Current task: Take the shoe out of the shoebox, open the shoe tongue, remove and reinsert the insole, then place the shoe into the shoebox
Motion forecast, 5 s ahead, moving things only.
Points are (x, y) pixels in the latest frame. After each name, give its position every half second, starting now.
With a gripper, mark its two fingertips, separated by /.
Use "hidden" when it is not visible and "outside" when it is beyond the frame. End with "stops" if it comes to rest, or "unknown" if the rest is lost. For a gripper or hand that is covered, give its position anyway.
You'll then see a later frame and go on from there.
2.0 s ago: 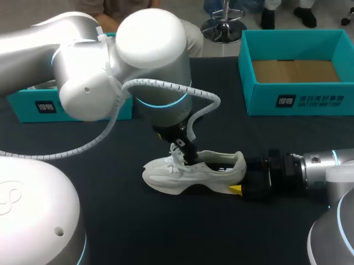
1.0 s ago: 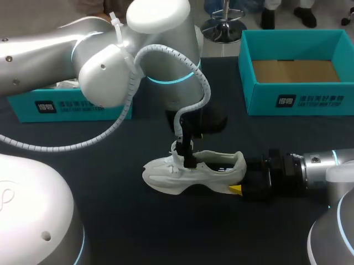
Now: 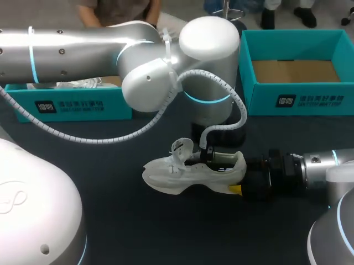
robot's left gripper: (207, 160)/(207, 160) (207, 160)/(207, 160) (208, 172)/(208, 172) (208, 176)/(208, 177) (207, 172)/(206, 178) (209, 175)/(206, 182) (205, 181)/(205, 182) (205, 180)/(205, 181) (207, 173)/(207, 174) (203, 165)/(203, 166) (201, 166)/(201, 167)

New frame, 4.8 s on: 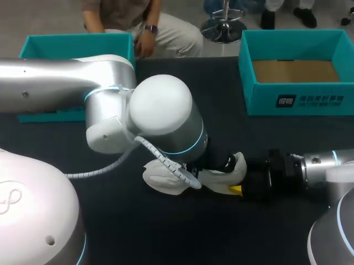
blue insole: (200, 172) (204, 171) (206, 170) (207, 170) (207, 169) hidden hidden hidden hidden (232, 124) (229, 106)
robot's left gripper: (200, 165)/(200, 166) (205, 167)/(205, 167) (216, 164)/(215, 167) (208, 161)/(205, 175) (209, 162)/(207, 174) (216, 160)/(214, 170) (216, 164)/(215, 166) (220, 158)/(220, 160) (232, 138)/(232, 140) (235, 112)/(236, 113) (231, 92)/(231, 94)

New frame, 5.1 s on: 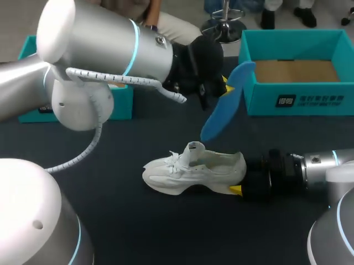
blue insole: (228, 102) (224, 99) (223, 95) (218, 75) (206, 57) (189, 45) (181, 38) (176, 35) (174, 34) stops
robot's left gripper: (229, 89)/(229, 90) (224, 86)/(225, 87) (224, 86)/(225, 87) (221, 58)/(222, 59) (200, 34)/(200, 35) (181, 14)/(181, 14) (174, 8)/(174, 8) (167, 5)/(167, 5) stops

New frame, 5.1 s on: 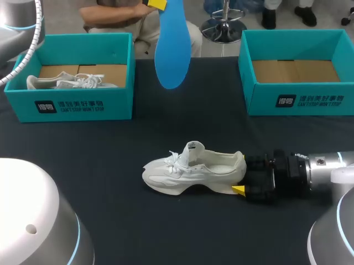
robot's right gripper: (232, 188)/(233, 165) (242, 185)/(243, 160) (247, 176)/(247, 149) (251, 170)/(252, 143) (257, 169)/(256, 141) (265, 169)/(262, 141) (264, 168)/(263, 140) (263, 168)/(262, 140) (264, 168)/(262, 140) (259, 165)/(258, 136) (245, 158)/(246, 130)

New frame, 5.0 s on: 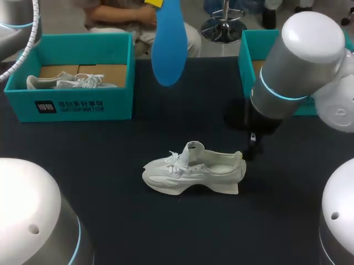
white sneaker: (194, 172) (194, 172) (194, 172) (194, 172) (194, 172) (197, 169) (205, 155) (209, 149) (209, 147) (214, 143) (218, 139)
robot's right gripper: (245, 158)/(246, 130) (230, 158)/(231, 132) (223, 165)/(224, 140) (220, 166)/(220, 151) (219, 162)/(219, 160) (220, 156)/(220, 155) (231, 138)/(231, 137) (234, 131)/(234, 130) (233, 131)/(233, 130) (238, 131)/(239, 130) (244, 135)/(245, 134)

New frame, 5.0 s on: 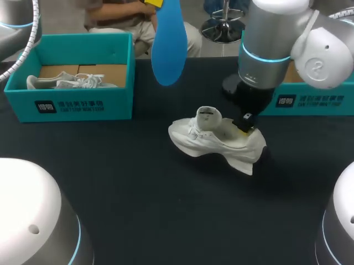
white sneaker: (218, 139) (224, 134) (229, 130) (233, 125) (232, 128) (230, 139) (226, 151) (222, 162) (222, 164) stops
robot's right gripper: (244, 135)/(245, 134) (252, 136)/(253, 136) (254, 138)/(255, 137) (252, 138)/(253, 138) (251, 141)/(252, 141) (247, 155)/(248, 155) (242, 170)/(243, 170) (237, 177)/(238, 177) (228, 174)/(246, 178) (225, 158)/(255, 165) (226, 158)/(256, 165)

